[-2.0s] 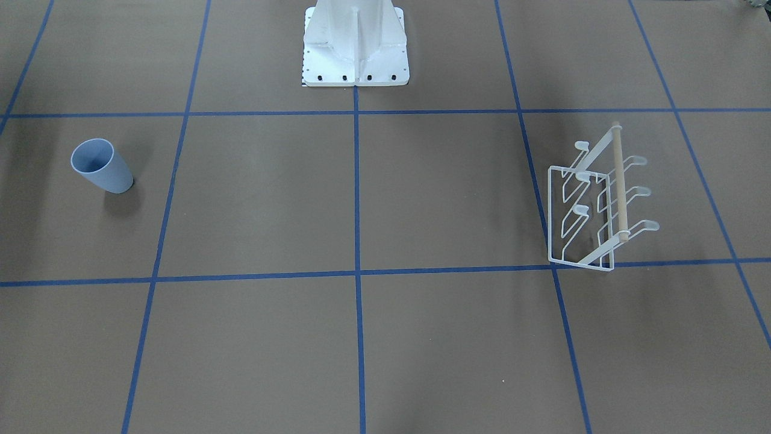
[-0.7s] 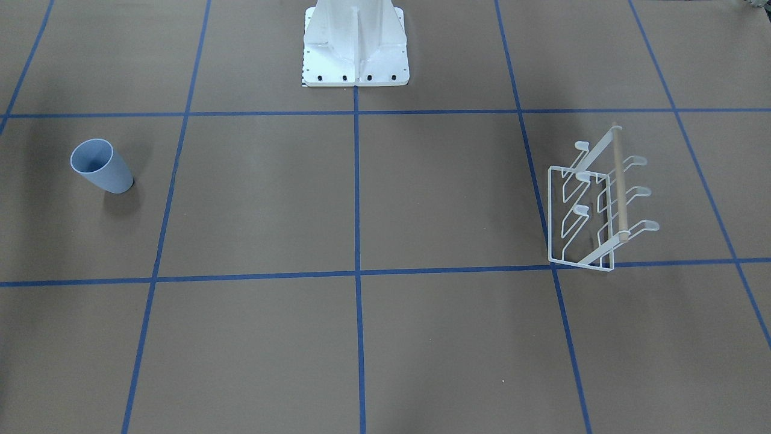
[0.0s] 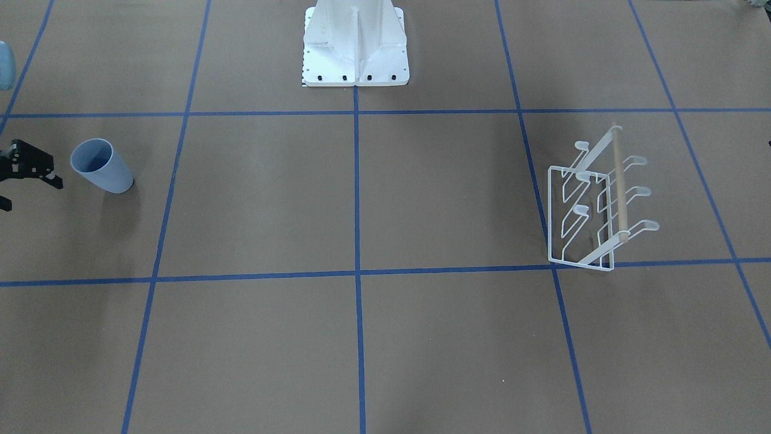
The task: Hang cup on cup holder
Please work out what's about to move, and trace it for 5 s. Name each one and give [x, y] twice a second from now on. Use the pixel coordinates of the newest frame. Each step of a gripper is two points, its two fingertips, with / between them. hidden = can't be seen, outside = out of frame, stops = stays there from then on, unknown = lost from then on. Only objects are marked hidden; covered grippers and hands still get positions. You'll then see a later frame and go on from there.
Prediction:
light blue cup: [102, 166] [102, 166] [102, 166] [102, 166] [142, 162] [182, 158] [222, 153] [270, 109] [317, 64] [328, 43] [329, 28]
robot's left gripper: outside outside outside outside outside outside [728, 188]/[689, 186] [614, 183]/[584, 172] [532, 149]/[512, 123] [456, 110]/[455, 79] [408, 80]/[403, 48]
robot's right gripper: [61, 189]/[15, 209] [93, 165]/[53, 186] [101, 161]/[62, 181] [94, 171]/[76, 179] [93, 170]/[91, 171] [132, 165]/[130, 166] [198, 165]/[196, 166] [273, 128]/[272, 130] [308, 78]/[308, 80] [314, 49]/[314, 51] [315, 43]/[315, 45]

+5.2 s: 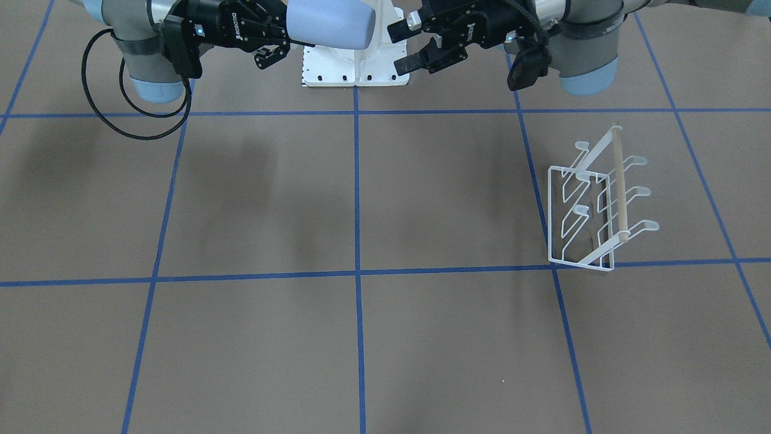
light blue cup: [330, 22] [331, 17] [331, 12] [331, 10] [331, 9] [331, 6] [330, 4] [331, 7] [346, 26] [361, 45] [406, 74]
robot's left gripper: [389, 67]/[381, 35] [372, 47]/[361, 15] [369, 41]/[357, 9] [365, 29]/outside [364, 27]/outside [363, 26]/outside [360, 24]/outside [359, 17]/outside [361, 17]/outside [381, 40]/[370, 22] [434, 86]/[418, 70]
robot's right gripper: [316, 38]/[316, 41] [319, 31]/[319, 33] [319, 31]/[319, 34] [319, 32]/[319, 34] [318, 29]/[318, 31] [317, 24]/[317, 27] [317, 24]/[317, 27] [315, 13]/[318, 33] outside/[301, 55] [227, 68]/[226, 122] [118, 168]/[87, 209]

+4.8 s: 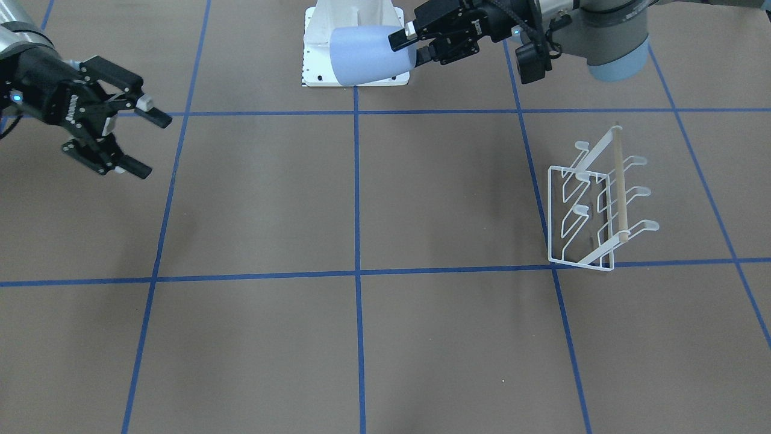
light blue cup: [370, 55] [455, 97] [518, 124] [579, 148] [581, 160] [582, 172] [583, 187] [582, 203] [574, 211] [566, 219] [561, 223]
robot's left gripper: [406, 66]/[392, 49] [486, 102]/[467, 86] [567, 128]/[544, 113] [618, 139]/[587, 128] [632, 137]/[592, 134] [616, 156]/[577, 156] [617, 177]/[578, 177] [616, 197]/[577, 197] [619, 201]/[581, 201] [633, 198]/[581, 199] [663, 197]/[607, 198]
robot's right gripper: [166, 127]/[150, 174] [56, 212]/[7, 245] outside outside outside outside outside outside outside outside outside

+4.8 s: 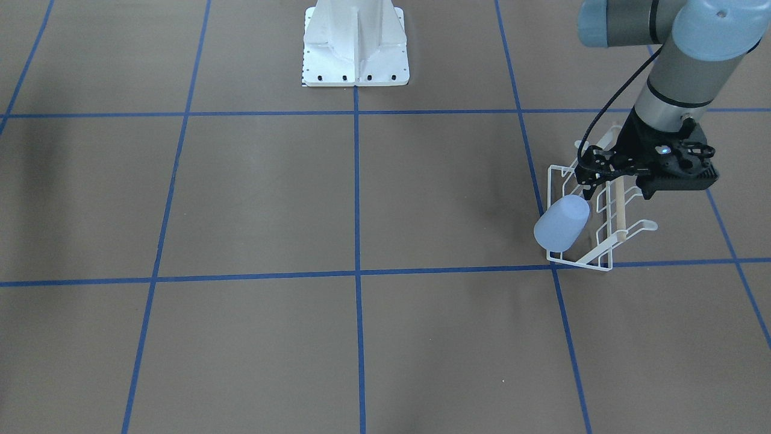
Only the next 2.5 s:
robot's left gripper: [644, 196]/[590, 196] [711, 192]/[654, 195] outside/[764, 175] outside outside outside

